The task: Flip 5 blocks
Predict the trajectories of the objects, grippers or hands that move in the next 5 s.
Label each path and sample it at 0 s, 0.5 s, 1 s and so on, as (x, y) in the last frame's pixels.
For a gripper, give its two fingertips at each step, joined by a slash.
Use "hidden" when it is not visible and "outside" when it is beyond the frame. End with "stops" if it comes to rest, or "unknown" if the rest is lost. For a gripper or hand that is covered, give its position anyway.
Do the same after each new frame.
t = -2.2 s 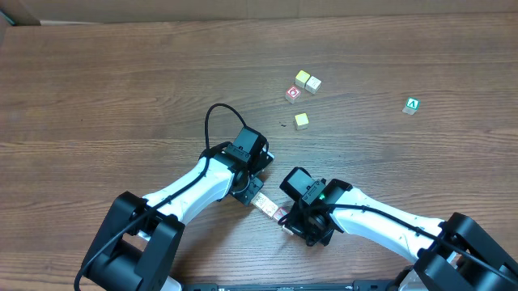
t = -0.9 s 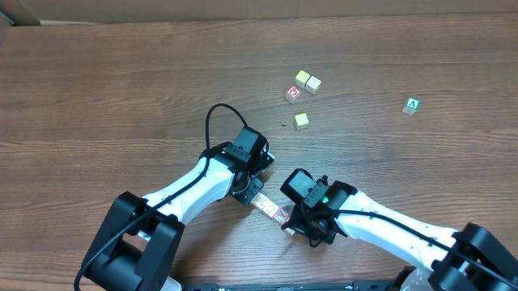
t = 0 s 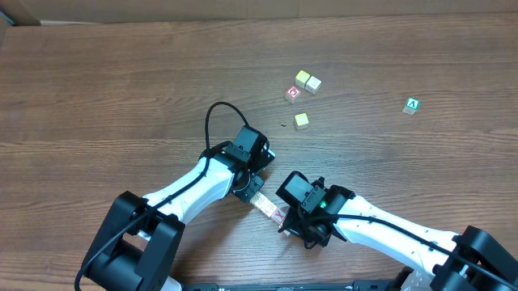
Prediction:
robot's right gripper: (297, 230)/(297, 230) (295, 234)/(295, 234) (294, 234)/(294, 234) (294, 235)/(294, 235) (296, 240)/(296, 240) (287, 244)/(287, 244) (290, 241)/(290, 241) (291, 239)/(291, 239) (288, 238)/(288, 238) stops

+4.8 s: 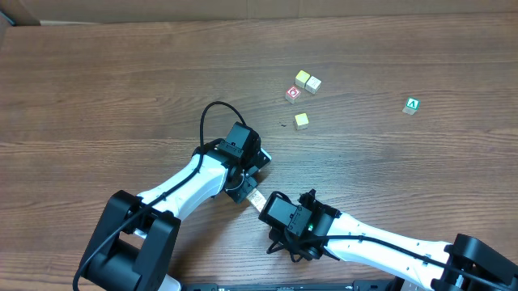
robot's left gripper: (241, 186)/(241, 186) (240, 186)/(240, 186) (240, 186)/(240, 186) (239, 185)/(239, 185) (239, 183)/(239, 183) (241, 179)/(241, 179) (242, 178)/(242, 178) (247, 179)/(247, 179) (249, 178)/(249, 178) (253, 177)/(253, 177) (254, 177)/(254, 177)
robot's right gripper: (286, 238)/(286, 238) (285, 238)/(285, 238) (286, 239)/(286, 239) (284, 239)/(284, 239) (278, 243)/(278, 243) (278, 244)/(278, 244) (278, 244)/(278, 244) (278, 245)/(278, 245) (277, 246)/(277, 246) stops

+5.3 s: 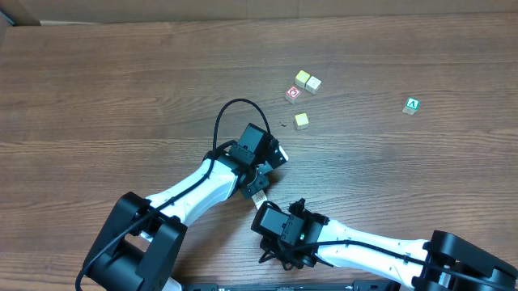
robot's left gripper: (255, 175)/(255, 175) (258, 175)/(258, 175) (259, 175)/(260, 175) (265, 175)/(265, 175) (267, 175)/(267, 175) (267, 174)/(267, 174) (271, 176)/(271, 176) (273, 176)/(273, 176) (272, 175)/(272, 175) (274, 171)/(274, 171) (252, 156)/(252, 156)
robot's right gripper: (275, 248)/(275, 248) (271, 250)/(271, 250) (270, 251)/(270, 251) (269, 253)/(269, 253) (269, 253)/(269, 253) (269, 253)/(269, 253) (266, 255)/(266, 255) (266, 255)/(266, 255) (264, 256)/(264, 256) (263, 262)/(263, 262) (277, 274)/(277, 274)

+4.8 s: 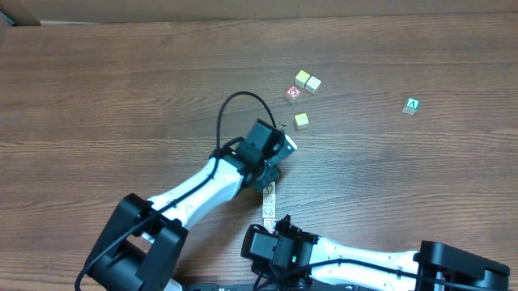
robot's left gripper: (266, 166)/(266, 166) (232, 163)/(232, 163) (244, 205)/(245, 205) (246, 238)/(246, 238) (251, 244)/(251, 244) (254, 243)/(255, 244) (255, 242)/(256, 242) (251, 243)/(251, 243) (252, 242)/(252, 242) (257, 241)/(257, 241) (253, 244)/(253, 244)
robot's right gripper: (266, 269)/(266, 269) (295, 263)/(295, 263) (312, 245)/(312, 245) (311, 241)/(311, 241) stops

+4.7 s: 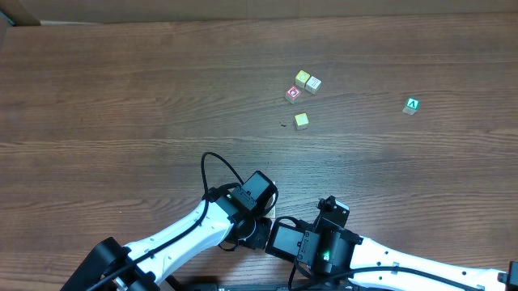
robot's left gripper: (258, 241)/(258, 241) (242, 236)/(242, 236) (173, 223)/(173, 223) (130, 221)/(181, 231) stops
robot's right gripper: (310, 239)/(310, 239) (311, 239)/(311, 239) (308, 214)/(339, 224) (305, 194)/(356, 207) (305, 194)/(355, 207) (301, 168)/(350, 185) (368, 82)/(397, 97) (401, 152)/(437, 155) (380, 165)/(417, 165) (390, 162)/(427, 167) (390, 162)/(427, 167)

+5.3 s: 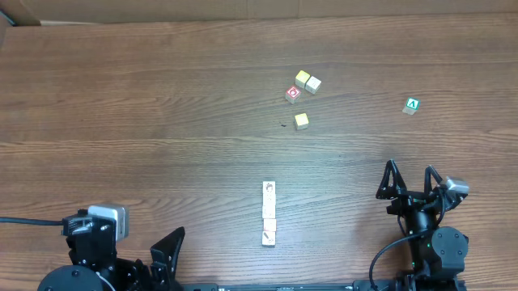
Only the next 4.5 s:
robot's left gripper: (129, 221)/(181, 231) (114, 202)/(168, 198) (129, 175)/(166, 160) (131, 170)/(170, 161) (122, 179)/(164, 167) stops

